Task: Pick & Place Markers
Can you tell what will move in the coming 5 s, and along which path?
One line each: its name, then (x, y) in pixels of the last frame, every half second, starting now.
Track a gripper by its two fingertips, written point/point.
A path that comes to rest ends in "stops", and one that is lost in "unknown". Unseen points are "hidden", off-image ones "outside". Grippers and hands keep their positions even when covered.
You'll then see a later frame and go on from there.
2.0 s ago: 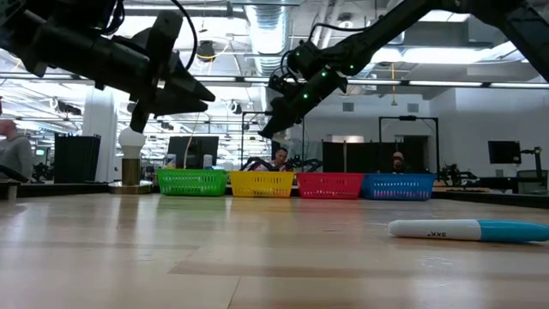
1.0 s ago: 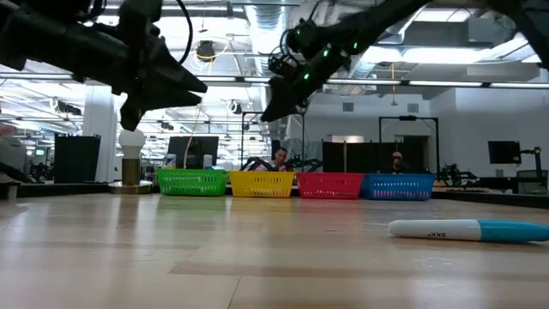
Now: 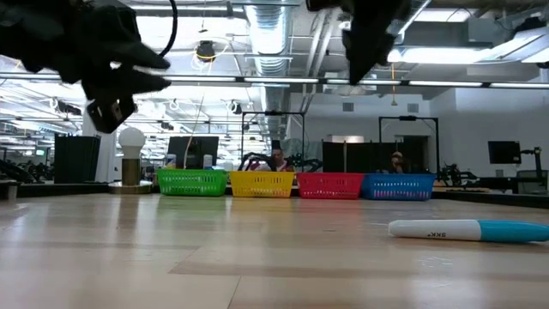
white marker with teal cap: (471, 230) (471, 230) (471, 230) (469, 229) (419, 210) (303, 166) (285, 153) (275, 144) hidden hidden hidden
robot's left gripper: (170, 85)/(167, 69) outside outside outside outside (161, 7)/outside (171, 23)/(168, 6) (177, 34)/(176, 19) (186, 41)/(187, 27) (189, 43)/(190, 29) outside
robot's right gripper: (355, 71)/(355, 87) (359, 75)/(359, 89) (426, 183)/(416, 184) (424, 253)/(412, 247) (404, 230)/(402, 230) (278, 162)/(278, 162) (247, 133)/(247, 134) (258, 133)/(259, 133) (258, 129)/(259, 129) (266, 138)/(268, 139) (257, 137)/(259, 138)

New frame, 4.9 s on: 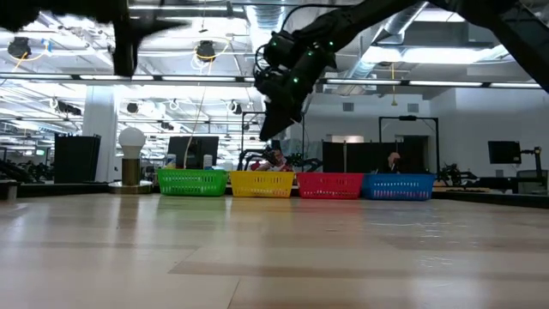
robot's left gripper: (196, 27)/(197, 11) outside outside outside outside (143, 39)/(140, 30) (143, 59)/(143, 59) (148, 63)/(147, 62) (146, 56)/(145, 55) stops
robot's right gripper: (261, 139)/(263, 140) (230, 121)/(233, 124) (204, 100)/(211, 107) (335, 48)/(341, 47) outside/(380, 6) (435, 35)/(433, 42) (465, 22)/(459, 32) (462, 62)/(454, 71) (466, 59)/(458, 70) stops

